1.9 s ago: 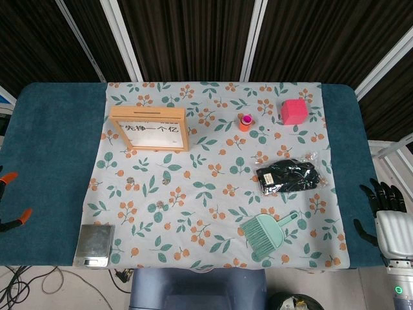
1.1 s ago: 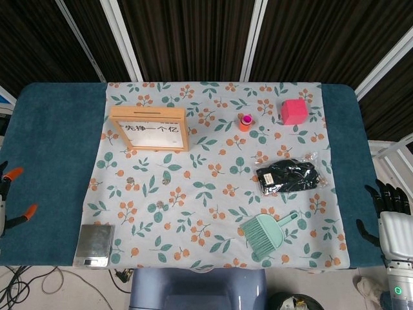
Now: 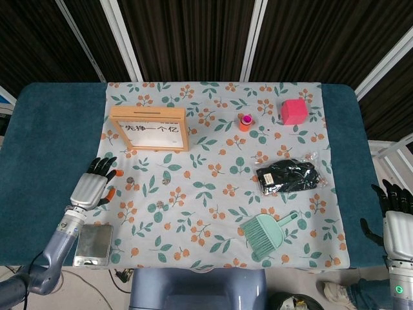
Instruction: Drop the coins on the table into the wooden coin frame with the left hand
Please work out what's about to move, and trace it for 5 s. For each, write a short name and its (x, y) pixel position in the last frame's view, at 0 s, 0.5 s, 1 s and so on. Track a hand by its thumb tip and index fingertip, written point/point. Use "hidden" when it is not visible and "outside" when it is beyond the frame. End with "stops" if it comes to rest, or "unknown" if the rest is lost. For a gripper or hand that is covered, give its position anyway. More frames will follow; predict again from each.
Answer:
silver coin: (130, 180) (130, 180) (130, 180) (130, 180) (130, 182) (129, 183) (128, 175) (119, 134) (136, 102) (144, 106) (149, 109)
left hand: (114, 189)/(123, 173) (120, 186)/(126, 177) (122, 186)/(128, 176) (126, 187)/(132, 179) (126, 186)/(130, 181) (128, 185)/(129, 182) (127, 176)/(130, 174) (117, 136)/(120, 134) (135, 103)/(137, 101) (143, 107)/(145, 104) (148, 110)/(149, 107)
right hand: (362, 219)/(372, 185) (363, 218)/(374, 185) (364, 218)/(374, 185) (365, 218)/(375, 185) (365, 218)/(376, 185) (364, 218)/(375, 185) (365, 218)/(376, 184) (365, 218)/(377, 184) (368, 216)/(382, 183) (370, 215)/(385, 183) (372, 215)/(388, 183)

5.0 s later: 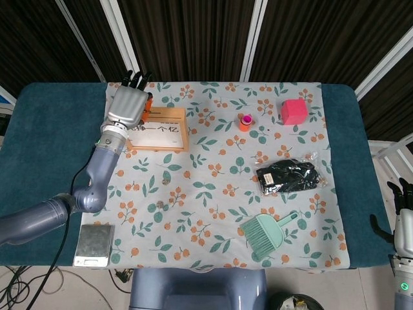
silver coin: (149, 109) (151, 110) (151, 112) (161, 138) (163, 143) stops
left hand: (148, 110)/(149, 107) (150, 111)/(151, 108) (151, 113)/(151, 110) (150, 114)/(150, 110) (142, 112)/(143, 105) (125, 168)/(127, 159) (147, 189)/(153, 179) (158, 188)/(165, 179) (162, 187)/(168, 179) (162, 187)/(167, 181) (160, 186)/(163, 182)

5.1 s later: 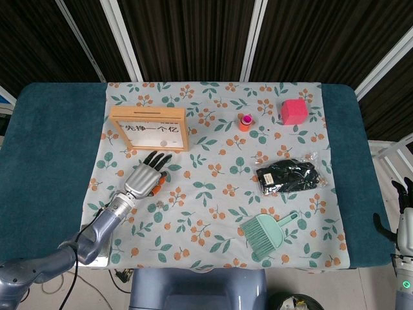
silver coin: (161, 184) (156, 181) (160, 176) (163, 156) (157, 123) (151, 109) (149, 108) (147, 109) (148, 111) (150, 113) (151, 118)
left hand: (159, 185)/(162, 182) (154, 183)/(157, 180) (158, 178)/(161, 175) (162, 157)/(163, 154) (157, 124)/(157, 121) (151, 110)/(151, 107) (149, 109)/(149, 106) (147, 110)/(147, 107) (148, 112)/(148, 109) (150, 114)/(150, 111) (150, 115)/(151, 112)

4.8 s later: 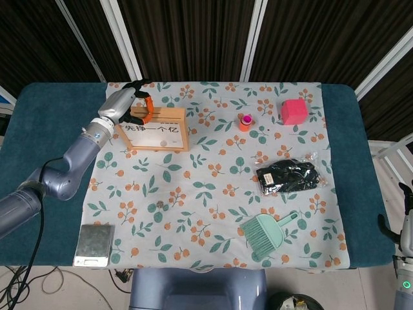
silver coin: (152, 113) (150, 126) (145, 136) (139, 142) stops
left hand: (151, 114)/(152, 112) (150, 115)/(150, 113) (147, 113)/(152, 109) (139, 105)/(151, 97) (127, 141)/(139, 123) (139, 195)/(150, 177) (155, 208)/(166, 193) (154, 205)/(164, 195) (156, 209)/(164, 199) (156, 210)/(163, 201) (156, 210)/(162, 204)

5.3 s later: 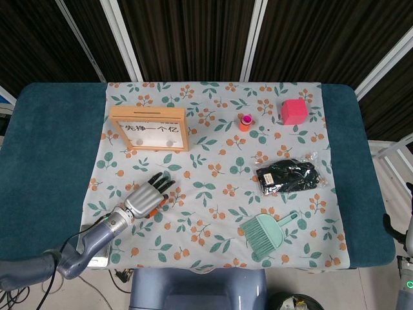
silver coin: (158, 207) (157, 205) (155, 202) (157, 190) (156, 160) (153, 128) (142, 112) (139, 111) (145, 112) stops
left hand: (156, 209)/(161, 205) (156, 207)/(158, 204) (153, 204)/(156, 201) (156, 192)/(158, 189) (155, 161)/(156, 159) (153, 130)/(153, 127) (142, 113)/(141, 110) (139, 112)/(139, 109) (145, 113)/(144, 110) stops

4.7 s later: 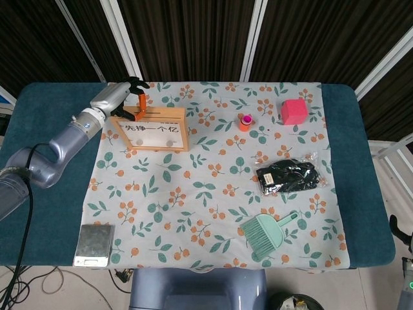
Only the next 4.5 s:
silver coin: (144, 112) (143, 112) (145, 113) (145, 112) (145, 112) (146, 113) (151, 124) (155, 140) stops
left hand: (144, 113)/(143, 110) (143, 114)/(143, 111) (145, 114)/(145, 112) (146, 113)/(145, 111) (146, 113)/(145, 110) (147, 114)/(146, 111) (148, 115)/(151, 104) (149, 116)/(157, 94) (140, 107)/(149, 82) (92, 142)/(96, 111)
right hand: (393, 216)/(412, 185) (393, 215)/(412, 184) (394, 215)/(412, 184) (394, 215)/(412, 184) (393, 215)/(412, 184) (393, 214)/(412, 183) (393, 214)/(412, 183) (393, 214)/(412, 183) (392, 213)/(412, 182) (374, 215)/(386, 181)

